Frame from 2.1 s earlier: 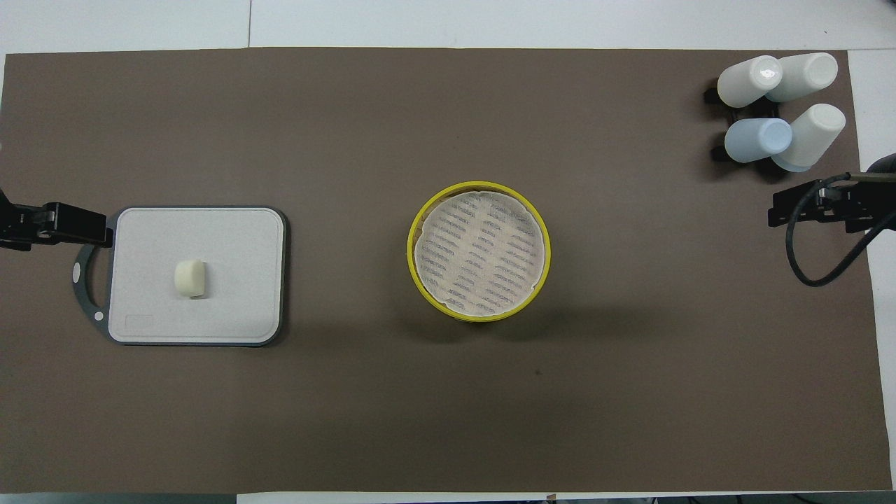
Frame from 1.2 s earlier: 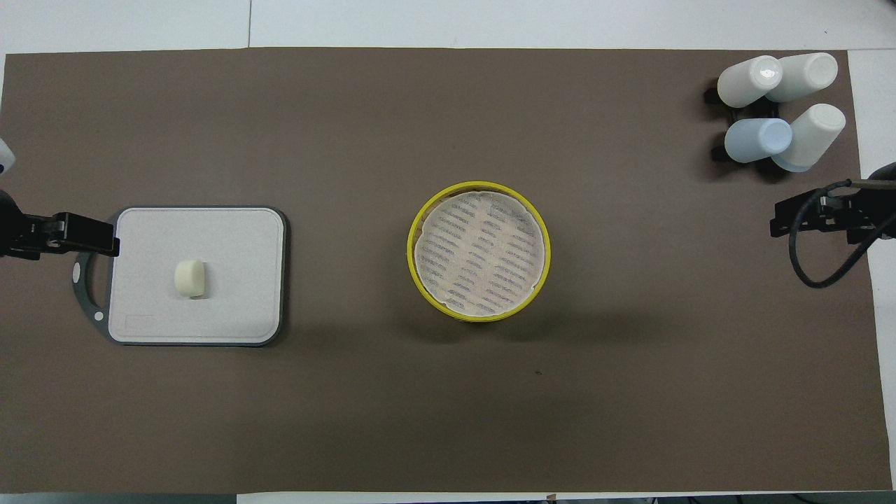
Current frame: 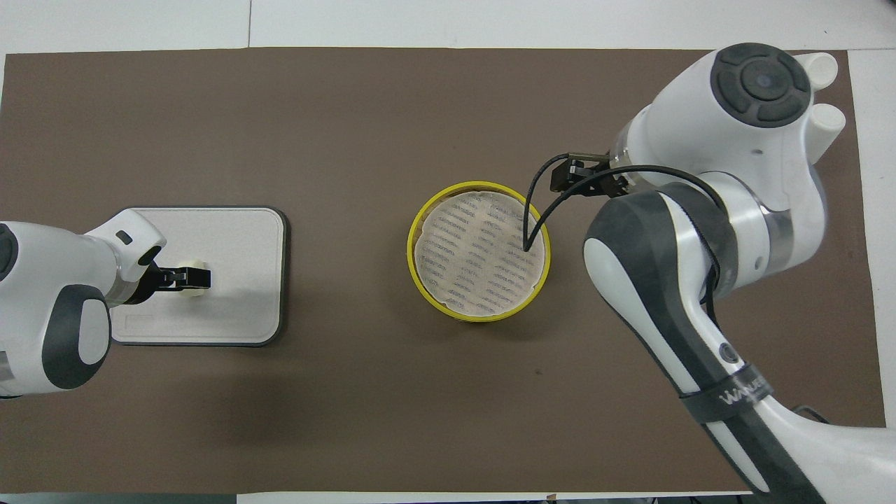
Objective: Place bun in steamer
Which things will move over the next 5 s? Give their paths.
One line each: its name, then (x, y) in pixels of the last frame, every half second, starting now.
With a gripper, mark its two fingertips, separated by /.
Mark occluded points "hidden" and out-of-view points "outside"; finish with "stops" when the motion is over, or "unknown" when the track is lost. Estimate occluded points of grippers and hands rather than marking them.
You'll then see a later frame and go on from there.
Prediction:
small white bun: (190, 279) (190, 279) (190, 279) (190, 279) (190, 279) (185, 269) (161, 256) (166, 243) (200, 237) hidden hidden
yellow-rimmed steamer lid with white liner: (479, 251) (479, 251) (479, 251) (479, 251) (479, 251) (480, 251) (498, 239) (584, 193) (685, 150) (708, 144) (703, 148)
robot's left gripper: (201, 281)/(148, 284) (212, 277)/(162, 281) (210, 280)/(169, 283) (202, 281)/(181, 282) (201, 280)/(182, 281) (196, 274)/(180, 275) (170, 260)/(152, 261) (156, 249)/(137, 251) (273, 232)/(254, 237) (429, 245)/(411, 248) (484, 274)/(468, 276)
robot's right gripper: (629, 202)/(569, 194) (535, 194)/(479, 183) (474, 215)/(420, 205) (447, 231)/(392, 223) (445, 249)/(391, 248) (437, 254)/(402, 253) (415, 252)/(410, 252) (508, 182)/(503, 182) (626, 150)/(620, 150) (621, 154)/(616, 155) (641, 152)/(635, 153)

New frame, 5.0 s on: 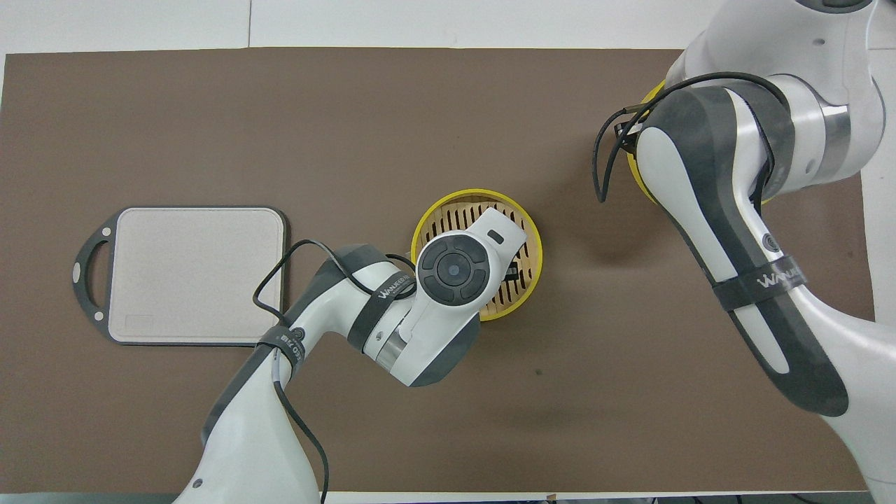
yellow-rimmed steamer lid with white liner: (703, 148) (699, 151) (697, 153) (675, 163) (582, 197) (511, 214) (499, 224) (487, 241) (483, 242) (481, 246) (479, 250)
robot's left gripper: (484, 274)/(468, 275) (491, 270)/(466, 274) (501, 262)/(450, 272) (437, 233)/(383, 251) (323, 220)/(262, 234) (184, 230)/(117, 240) (128, 259)/(55, 268) (110, 259)/(34, 267) (102, 231)/(26, 238) (109, 229)/(32, 234) (110, 229)/(34, 235)
robot's right gripper: (641, 152)/(635, 153) (638, 155)/(633, 156) (638, 156)/(632, 157) (611, 158)/(606, 158) (499, 199)/(493, 198) (441, 204)/(436, 203) (430, 213)/(425, 212) (418, 230)/(413, 229) (415, 230)/(409, 229) stops

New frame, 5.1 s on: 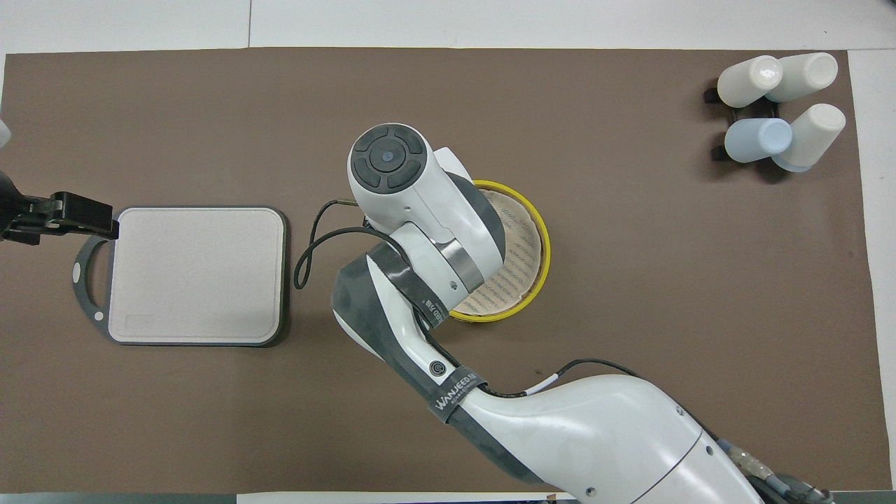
robot's right gripper: (414, 238)/(409, 237) (418, 238)/(409, 236) (496, 194)/(442, 186) (619, 155)/(557, 156) (744, 144)/(673, 141) (811, 181)/(736, 176) (815, 200)/(745, 199) (828, 207)/(758, 205) (832, 221)/(762, 218) (842, 222)/(771, 217) (843, 220)/(773, 219)

